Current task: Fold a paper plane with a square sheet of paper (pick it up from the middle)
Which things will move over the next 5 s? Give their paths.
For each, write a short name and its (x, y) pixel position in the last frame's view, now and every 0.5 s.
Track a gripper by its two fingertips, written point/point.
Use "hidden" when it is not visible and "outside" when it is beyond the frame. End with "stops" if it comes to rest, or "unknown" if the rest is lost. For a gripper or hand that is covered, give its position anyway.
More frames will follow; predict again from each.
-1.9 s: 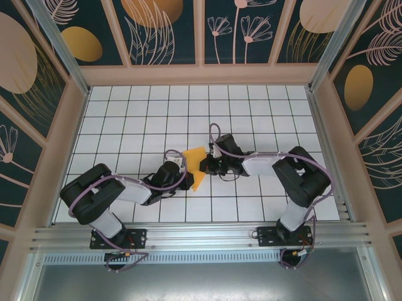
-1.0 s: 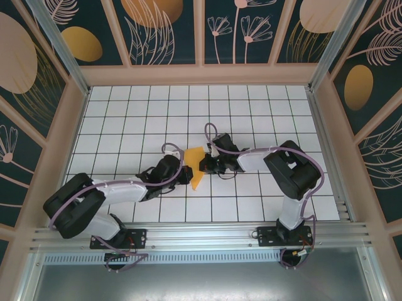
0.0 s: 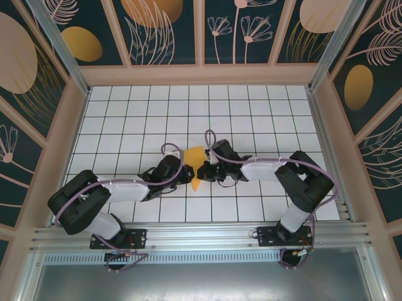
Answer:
robot's right gripper: (197, 176)/(198, 176) (192, 184)/(192, 184) (192, 187)/(192, 187) (193, 189)/(193, 189) (197, 173)/(198, 174) (201, 171)/(201, 171) (203, 164)/(204, 164) (205, 160)/(209, 161) (205, 155)/(210, 157) (203, 159)/(208, 160) (201, 161)/(204, 162)

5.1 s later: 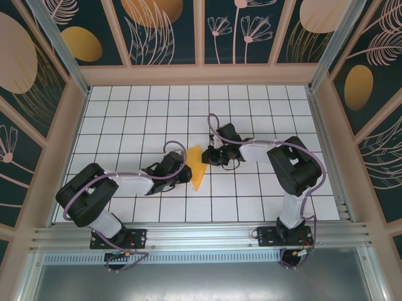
orange folded paper: (195, 165) (197, 165) (197, 165) (197, 165) (197, 164) (197, 164) (197, 163) (199, 162) (199, 162) (202, 163) (204, 164)
robot's left gripper: (188, 173)/(190, 172) (191, 169)/(198, 170) (195, 177)/(203, 179) (195, 176)/(200, 177) (195, 176)/(198, 177) (193, 176)/(199, 177) (192, 172)/(201, 175) (192, 172)/(199, 174) (194, 173)/(196, 173) (198, 175)/(200, 175) (198, 178)/(199, 178)
robot's right gripper: (202, 161)/(204, 162) (203, 160)/(203, 160) (203, 161)/(204, 161) (203, 161)/(204, 161) (203, 161)/(204, 161) (203, 161)/(204, 161) (202, 159)/(202, 159) (202, 158)/(202, 158) (201, 158)/(202, 158) (202, 154)/(210, 157) (204, 150)/(213, 153)

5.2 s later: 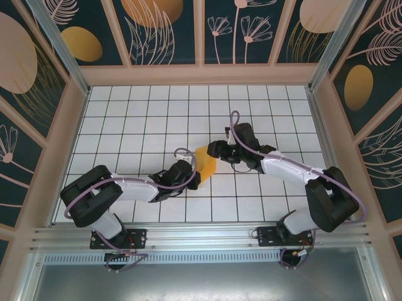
robot's right gripper: (208, 150)/(217, 153) (210, 156)/(219, 160) (204, 156)/(214, 160) (205, 156)/(216, 160) (207, 154)/(216, 157) (216, 162)/(217, 162) (214, 170)/(215, 170) (214, 168)/(214, 168) (213, 166)/(214, 166) stops

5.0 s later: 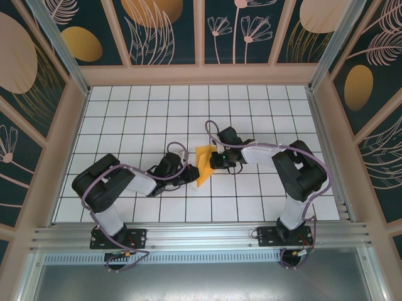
robot's right gripper: (212, 165)/(213, 165) (211, 165)/(213, 165) (208, 161)/(212, 161) (202, 159)/(207, 160) (201, 162)/(207, 163) (203, 162)/(208, 164) (203, 162)/(208, 163) (205, 165)/(206, 165) stops

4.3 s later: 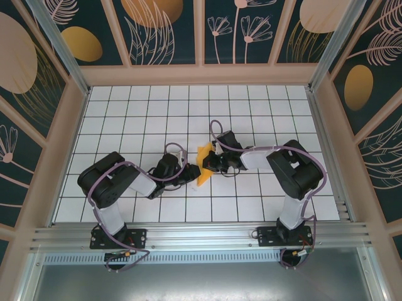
robot's right gripper: (203, 166)/(203, 166) (203, 166)/(204, 166) (203, 166)/(204, 166) (203, 162)/(204, 162) (198, 170)/(199, 170) (201, 172)/(202, 172) (202, 173)/(202, 174) (202, 174)/(202, 174) (200, 175)/(200, 175) stops

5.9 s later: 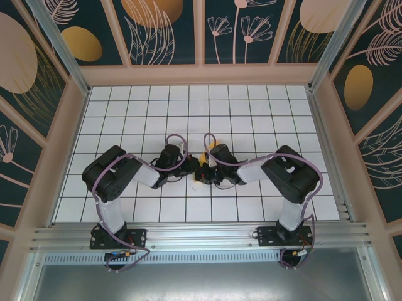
robot's right gripper: (194, 178)/(195, 178) (208, 157)/(209, 157) (208, 164)/(209, 164) (208, 161)/(208, 161) (210, 159)/(210, 159) (212, 149)/(213, 149) (214, 153)/(215, 153) (219, 146)/(219, 146) (220, 147)/(221, 147) (221, 142)/(222, 142) (222, 145)/(223, 146)

